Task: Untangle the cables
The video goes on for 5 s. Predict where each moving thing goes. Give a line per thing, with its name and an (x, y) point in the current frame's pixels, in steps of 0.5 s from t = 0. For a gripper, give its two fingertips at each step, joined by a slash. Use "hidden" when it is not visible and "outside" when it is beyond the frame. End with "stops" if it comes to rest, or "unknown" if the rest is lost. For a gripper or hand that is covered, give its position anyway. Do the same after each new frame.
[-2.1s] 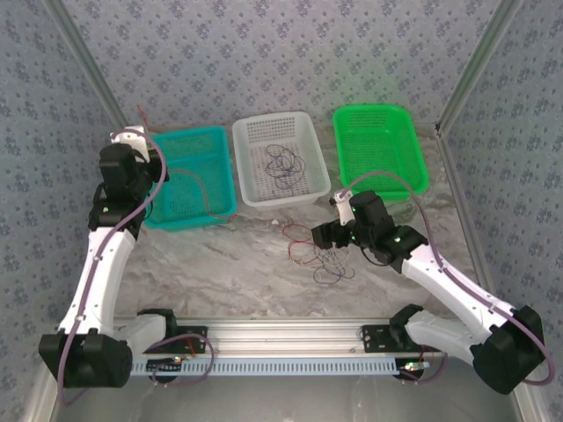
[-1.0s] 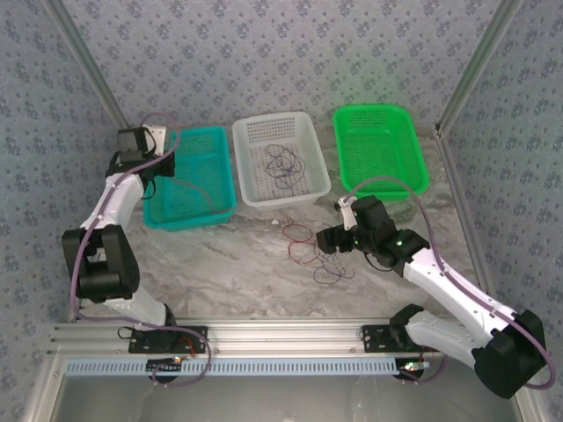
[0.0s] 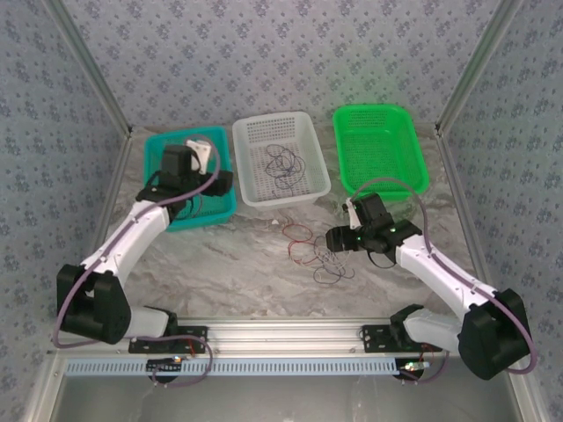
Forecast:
coiled dark purple cable: (285, 168) (285, 167) (285, 167) (285, 167) (285, 167) (286, 161) (288, 177) (289, 181) (289, 180) (286, 178) (286, 176)
robot's left gripper: (197, 169)/(226, 174) (246, 201)/(269, 211) (260, 216)/(282, 224) (274, 230)/(291, 232) (282, 230)/(297, 229) (284, 232)/(299, 230) (276, 239)/(292, 238) (272, 235)/(291, 235) (265, 250)/(283, 249) (269, 250)/(288, 250) (273, 245)/(292, 244)
robot's right gripper: (331, 240)/(353, 237) (317, 252)/(339, 248) (332, 251)/(343, 249) (325, 242)/(348, 238) (325, 241)/(348, 237) (330, 242)/(354, 238) (331, 242)/(356, 239) (331, 240)/(355, 238) (311, 226)/(327, 224) (289, 216)/(305, 214) (295, 218)/(312, 216)

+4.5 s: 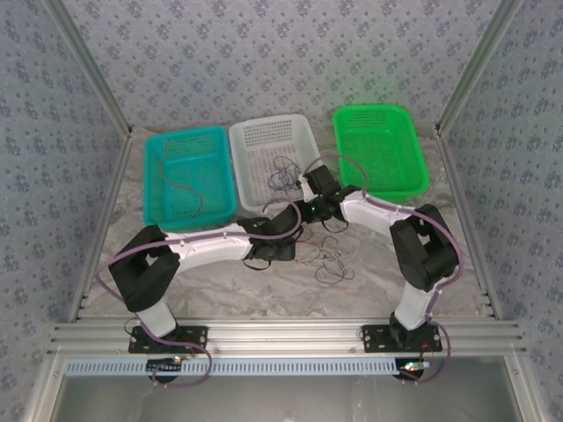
white cable: (333, 256) (333, 256) (333, 256) (333, 256) (332, 252) (329, 244) (325, 236) (316, 236) (315, 241) (314, 245) (314, 240)
dark purple cable: (333, 266) (333, 266) (333, 266) (333, 266) (331, 262) (327, 254) (324, 246) (315, 251) (314, 255) (313, 259) (312, 262)
robot's left gripper: (269, 250)/(287, 250) (273, 245)/(292, 244) (277, 240)/(297, 238) (277, 239)/(294, 238) (278, 241)/(297, 240) (276, 243)/(296, 244) (286, 228)/(308, 233) (286, 224)/(306, 233) (293, 217)/(311, 231) (305, 224)/(310, 229) (304, 225)/(304, 225)
robot's right gripper: (290, 216)/(305, 214) (295, 218)/(311, 215) (318, 244)/(336, 240) (334, 243)/(354, 242) (329, 254)/(345, 251) (335, 242)/(335, 241) (333, 228)/(333, 228) (323, 233)/(323, 232) (320, 238)/(320, 238) (318, 240)/(319, 240) (317, 245)/(335, 239)

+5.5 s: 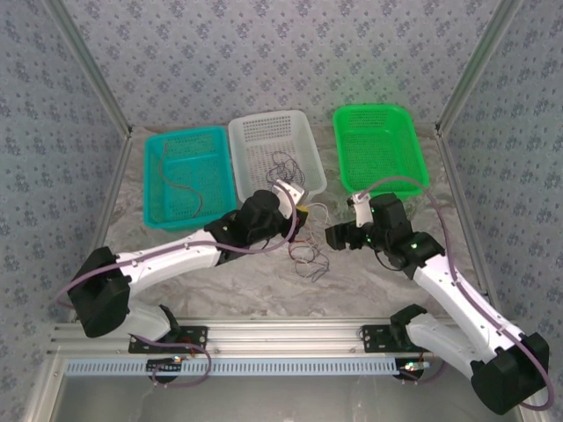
white cable: (315, 229) (324, 219) (326, 213) (321, 209) (320, 211) (321, 213) (321, 213) (318, 211) (317, 209) (317, 207) (318, 216)
robot's left gripper: (306, 211)/(306, 211) (313, 206)/(314, 206) (319, 206)/(320, 206) (311, 196)/(312, 197) (312, 198)/(313, 199) (313, 201)/(314, 202) (315, 202)/(316, 203) (316, 200)/(317, 201) (313, 202)/(314, 203) (316, 193)/(317, 194) (316, 196)/(317, 197)
robot's right gripper: (328, 231)/(351, 224) (332, 213)/(356, 209) (350, 195)/(355, 195) (354, 205)/(374, 206) (344, 204)/(361, 207) (339, 201)/(353, 203) (331, 199)/(342, 200) (326, 198)/(336, 200) (326, 194)/(335, 197) (318, 195)/(326, 198) (325, 184)/(332, 189)

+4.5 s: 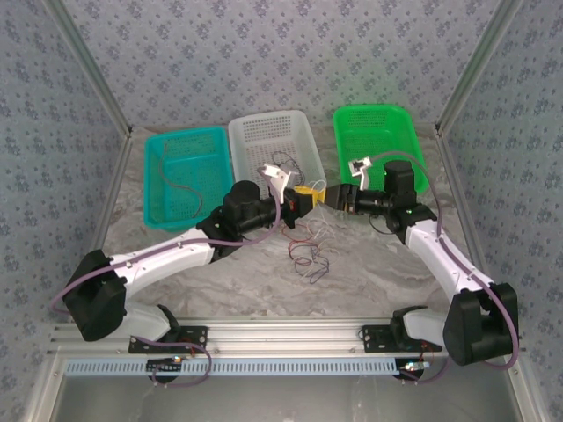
white cable: (317, 207) (318, 216) (320, 225) (320, 234) (317, 245) (313, 256) stops
robot's left gripper: (316, 193)/(317, 194) (316, 196)/(317, 197) (321, 204)/(322, 205) (318, 204)/(319, 206) (315, 203)/(318, 207) (292, 208)/(305, 219) (290, 210)/(303, 221) stops
robot's right gripper: (318, 195)/(326, 198) (325, 184)/(332, 189) (325, 188)/(333, 191) (330, 186)/(336, 189) (334, 206)/(344, 212) (336, 248)/(348, 252) (337, 255)/(347, 259) (337, 254)/(340, 255) (343, 236)/(346, 237) (334, 251)/(344, 254) (338, 257)/(341, 258)

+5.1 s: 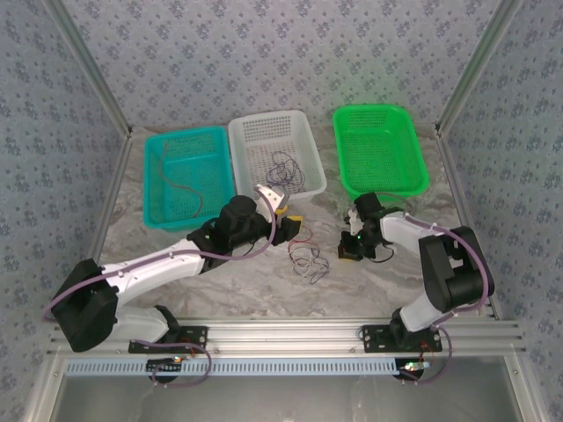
white cable: (314, 258) (327, 230) (335, 217) (339, 215) (340, 216) (339, 219) (333, 225) (327, 231) (323, 227) (320, 222) (323, 212)
thin white cable: (304, 251) (308, 243) (310, 239) stops
dark purple cable: (311, 265) (323, 240) (328, 231) (330, 232) (329, 233) (328, 234) (326, 234) stops
robot's left gripper: (287, 208)/(301, 219) (288, 210)/(302, 221) (309, 212)/(320, 223) (319, 219)/(327, 232) (334, 231)/(335, 235) (330, 232)/(330, 232) (327, 223)/(327, 223) (333, 223)/(333, 223) (331, 219)/(331, 219) (322, 201)/(322, 201) (330, 175)/(330, 175)
robot's right gripper: (340, 257)/(340, 257) (343, 221)/(344, 222) (353, 208)/(354, 208) (354, 206)/(355, 207) (354, 208)/(355, 208) (356, 214)/(356, 214) (358, 213)/(379, 218) (343, 214)/(369, 206) (335, 209)/(361, 194) (347, 210)/(375, 202) (328, 224)/(354, 211)

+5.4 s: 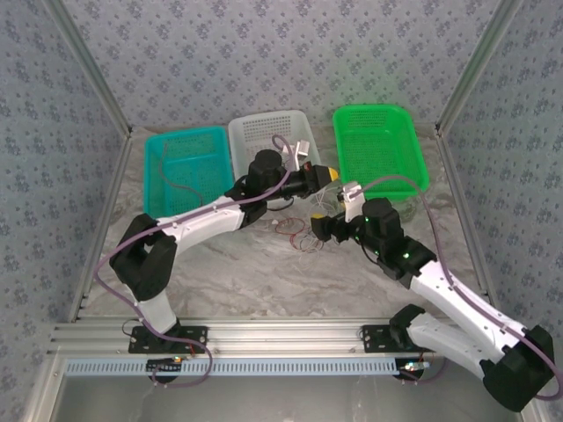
white cable: (325, 202) (325, 203) (331, 189) (346, 155) (364, 141) (370, 157) (370, 172) stops
dark purple cable: (323, 232) (323, 232) (323, 232) (323, 232) (323, 232) (323, 232) (323, 232) (323, 232) (323, 232) (325, 226) (331, 211)
robot's left gripper: (336, 175)/(336, 175) (337, 175)/(337, 175) (319, 186)/(330, 180) (299, 187)/(319, 185) (292, 197)/(313, 196) (287, 207)/(308, 206) (287, 227)/(309, 230) (275, 219)/(299, 223) (249, 209)/(276, 211) (246, 208)/(273, 209) (260, 204)/(285, 209)
robot's right gripper: (314, 215)/(340, 203) (319, 198)/(329, 194) (351, 174)/(352, 174) (363, 130)/(363, 130) (387, 91)/(388, 91) (384, 128)/(386, 129) (376, 147)/(399, 156) (332, 208)/(353, 208) (331, 236)/(349, 236) (339, 234)/(340, 234) (345, 201)/(345, 201)

